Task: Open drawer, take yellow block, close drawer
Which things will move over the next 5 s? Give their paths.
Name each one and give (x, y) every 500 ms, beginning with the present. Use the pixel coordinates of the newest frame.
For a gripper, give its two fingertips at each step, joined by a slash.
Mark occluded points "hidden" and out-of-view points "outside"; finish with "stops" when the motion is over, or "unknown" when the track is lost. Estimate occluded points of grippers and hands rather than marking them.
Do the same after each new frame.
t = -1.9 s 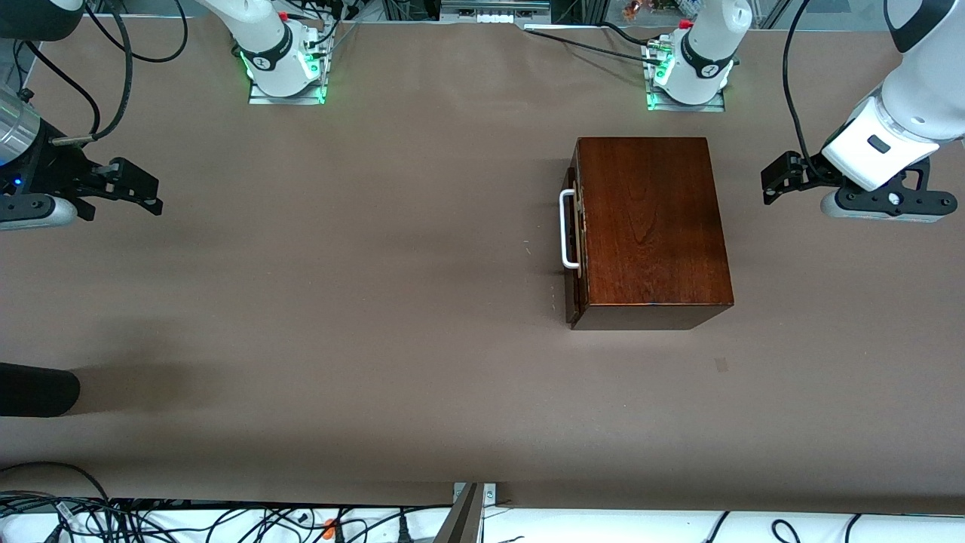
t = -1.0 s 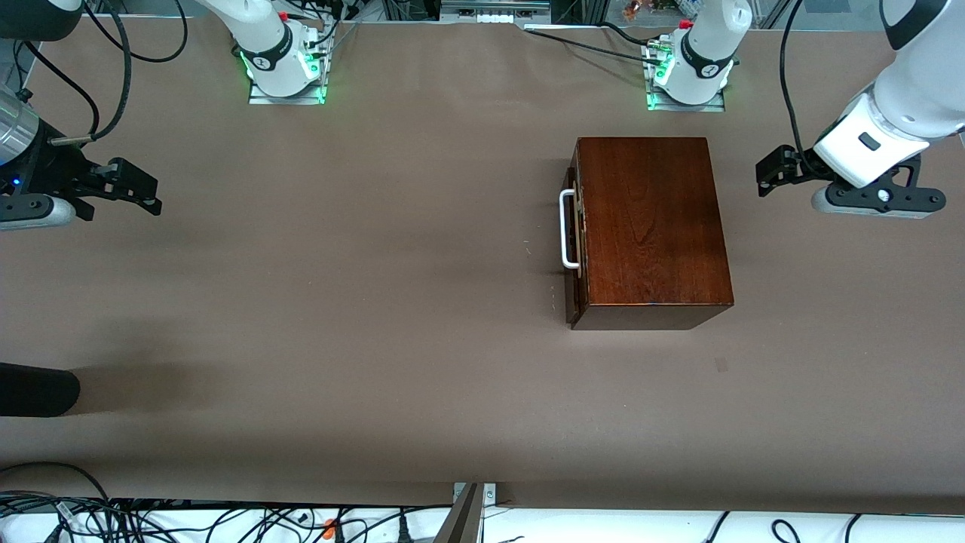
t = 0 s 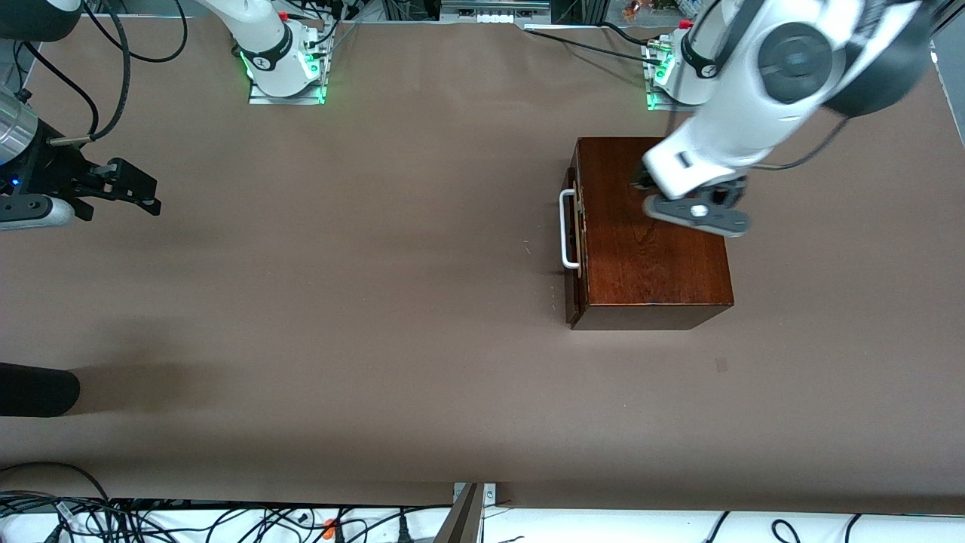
wooden drawer with white handle: (636, 229) (636, 229) (636, 229) (636, 229) (636, 229) (636, 229) (631, 229) (613, 229) (599, 229) stops
robot's left gripper: (639, 193)/(692, 206) (539, 199)/(587, 209) (528, 213)/(573, 221) (536, 223)/(579, 229) (533, 224)/(576, 230) (526, 225)/(567, 229) (522, 227)/(563, 231) (497, 228)/(539, 232) (484, 227)/(526, 231) (481, 227)/(523, 230) (489, 218)/(534, 220)

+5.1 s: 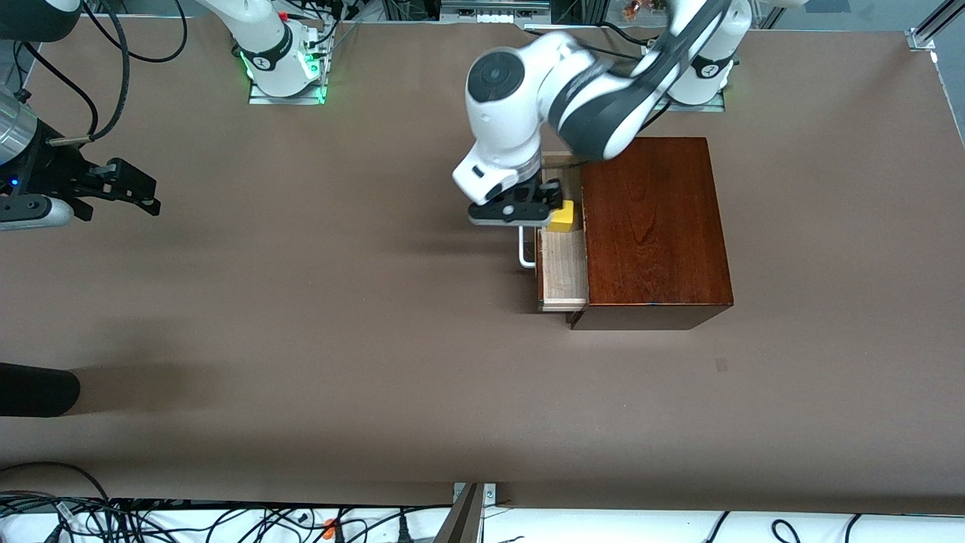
robot's left gripper: (500, 213)/(546, 214) (619, 212)/(677, 208) (725, 210)/(787, 218) (775, 212)/(837, 218) (769, 200)/(831, 210) (774, 198)/(836, 206) stops
robot's right gripper: (93, 215)/(155, 210) (93, 215)/(155, 210) (138, 233)/(195, 226) (292, 235)/(343, 213) (440, 228)/(475, 194) (520, 209)/(534, 170) (545, 208)/(552, 169) (555, 228)/(560, 190) (557, 235)/(562, 199) (558, 232)/(561, 211) (558, 220)/(561, 197)

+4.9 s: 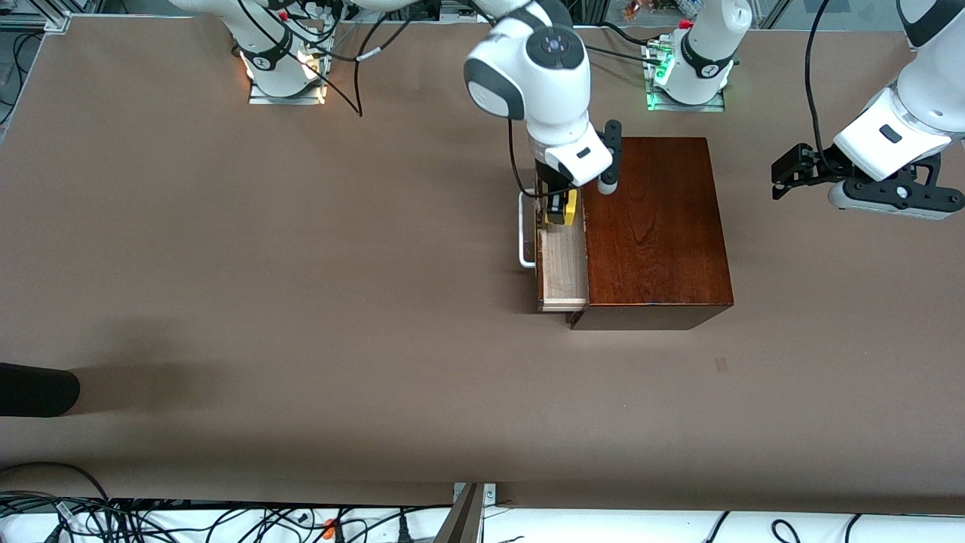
yellow block: (562, 207) (514, 204) (348, 265) (243, 294) (217, 294) (238, 304) (254, 300) stops
wooden drawer with white handle: (596, 229) (596, 229) (596, 229) (596, 229) (596, 229) (596, 229) (596, 229) (601, 231) (614, 231) (629, 229) (635, 229)
robot's left gripper: (776, 194)/(838, 203) (776, 194)/(837, 203) (727, 168)/(783, 186) (621, 160)/(659, 196) (531, 170)/(545, 216) (501, 180)/(495, 222) (511, 197)/(502, 236) (528, 209)/(520, 249) (539, 207)/(532, 248) (555, 206)/(549, 248) (561, 207)/(556, 249)
robot's right gripper: (559, 222)/(562, 199) (508, 219)/(518, 193) (335, 277)/(357, 248) (224, 307)/(251, 283) (203, 298)/(229, 284) (227, 308)/(251, 301) (244, 303)/(267, 299) (244, 301)/(271, 297) (217, 302)/(259, 296) (161, 245)/(211, 235) (115, 201)/(172, 188)

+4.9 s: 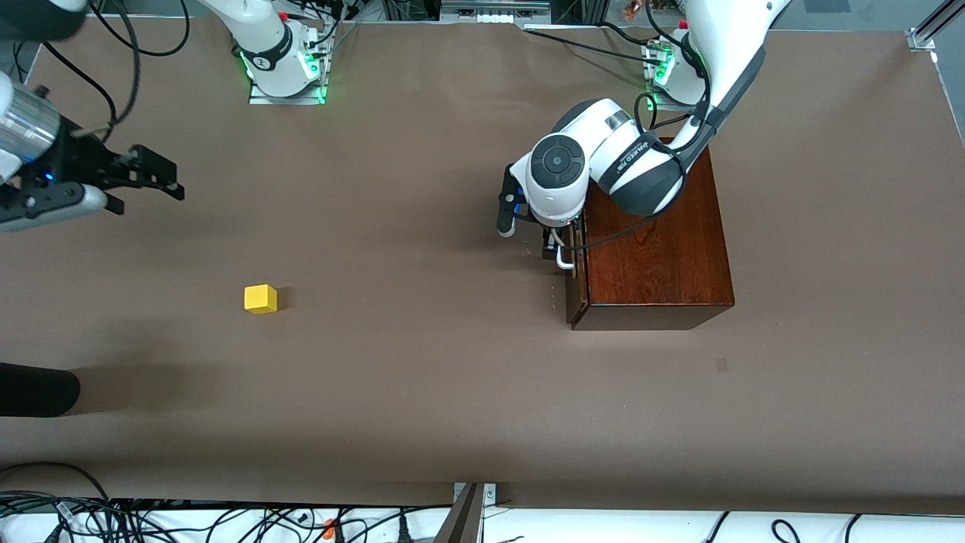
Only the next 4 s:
robot's left gripper: (558, 207)/(553, 248) (571, 206)/(566, 249) (569, 201)/(566, 245) (619, 183)/(638, 232) (723, 189)/(763, 235) (754, 184)/(817, 200) (778, 191)/(839, 196) stops
robot's right gripper: (123, 207)/(179, 194) (101, 201)/(158, 190) (87, 201)/(147, 192) (83, 210)/(144, 200) (83, 210)/(143, 201) (83, 210)/(143, 201) (83, 211)/(144, 202) stops

